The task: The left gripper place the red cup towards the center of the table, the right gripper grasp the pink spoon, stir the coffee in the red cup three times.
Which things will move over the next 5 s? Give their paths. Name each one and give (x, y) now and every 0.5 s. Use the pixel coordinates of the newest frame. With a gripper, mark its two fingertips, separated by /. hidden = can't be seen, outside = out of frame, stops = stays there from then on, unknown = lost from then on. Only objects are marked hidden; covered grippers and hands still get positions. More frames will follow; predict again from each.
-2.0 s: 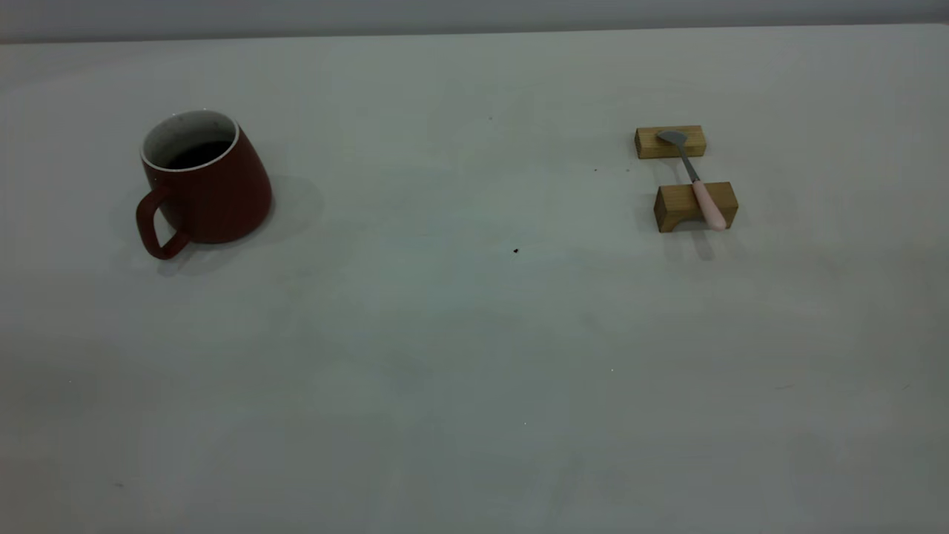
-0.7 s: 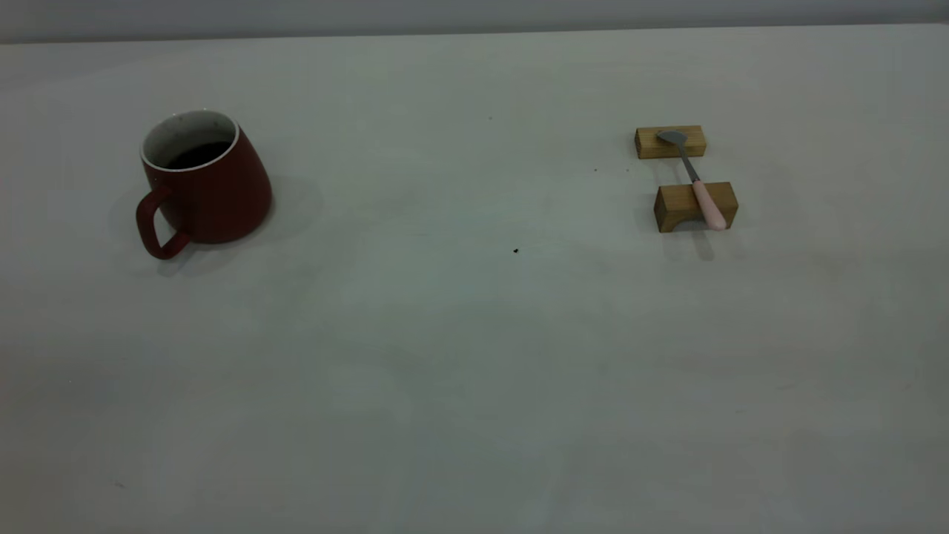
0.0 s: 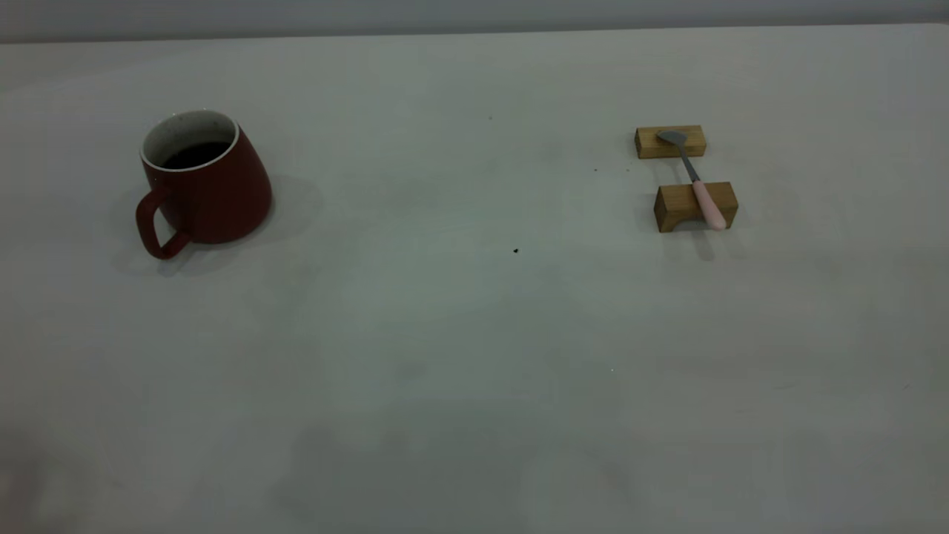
red cup: (206, 181) (206, 181) (206, 181) (207, 181) (229, 177) (332, 179) (399, 183) (418, 185) stops
robot's left gripper: outside outside (59, 57)/(70, 107) (122, 141)/(120, 189) (170, 151)/(167, 198) (270, 150)/(268, 198) (359, 163)/(360, 213) outside/(253, 21) outside outside outside

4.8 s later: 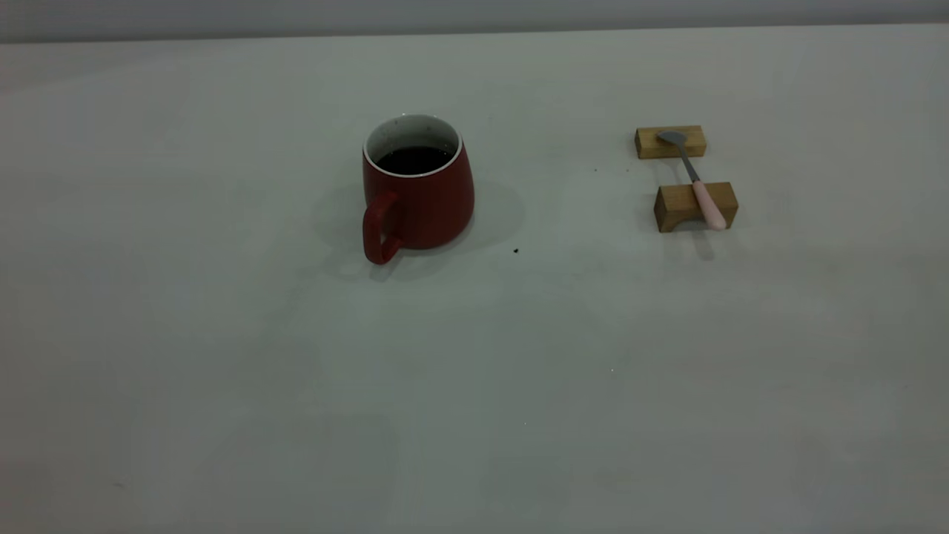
robot's right gripper: outside outside outside outside outside outside (916, 87)/outside (738, 194)/(800, 179) (703, 206)/(757, 189) (689, 217)/(741, 199) (702, 222)/(752, 203)

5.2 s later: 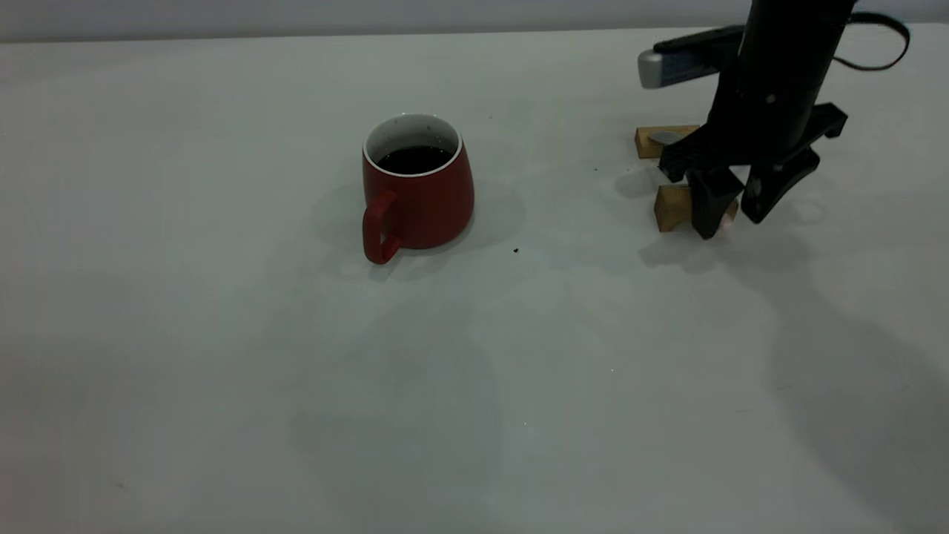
pink-handled spoon: (697, 179) (701, 172) (585, 113) (439, 42) (366, 63) (402, 130) (420, 124) (406, 127) (393, 130) (410, 134) (407, 138)
robot's right gripper: (703, 229)/(748, 213) (719, 230)/(731, 226) (647, 65)/(663, 70) outside outside (345, 58)/(340, 67) (378, 66)/(374, 74) (360, 56)/(358, 68) (343, 64)/(340, 75) (361, 57)/(360, 70) (358, 51)/(357, 75)

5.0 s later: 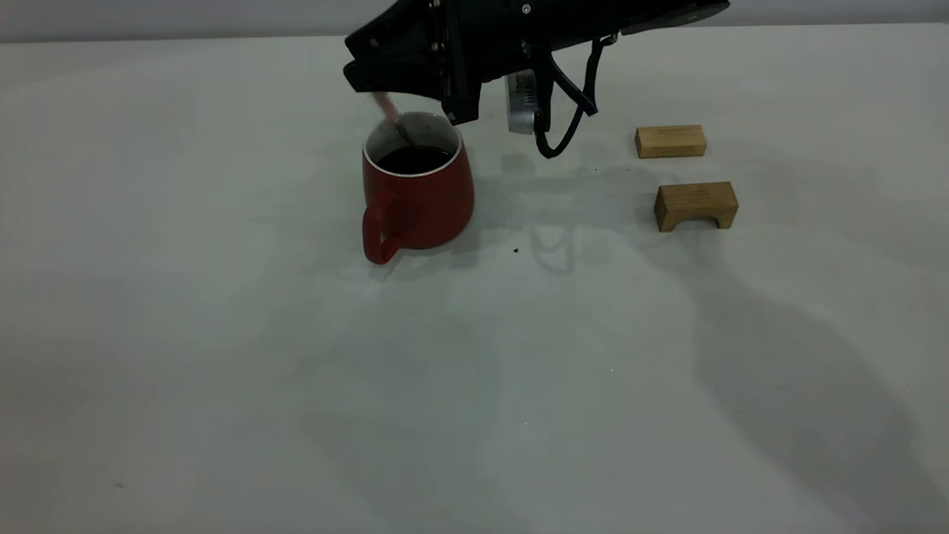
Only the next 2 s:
pink-handled spoon: (406, 138) (391, 166) stops
robot's right gripper: (357, 48)/(356, 77) outside/(397, 14) outside outside outside

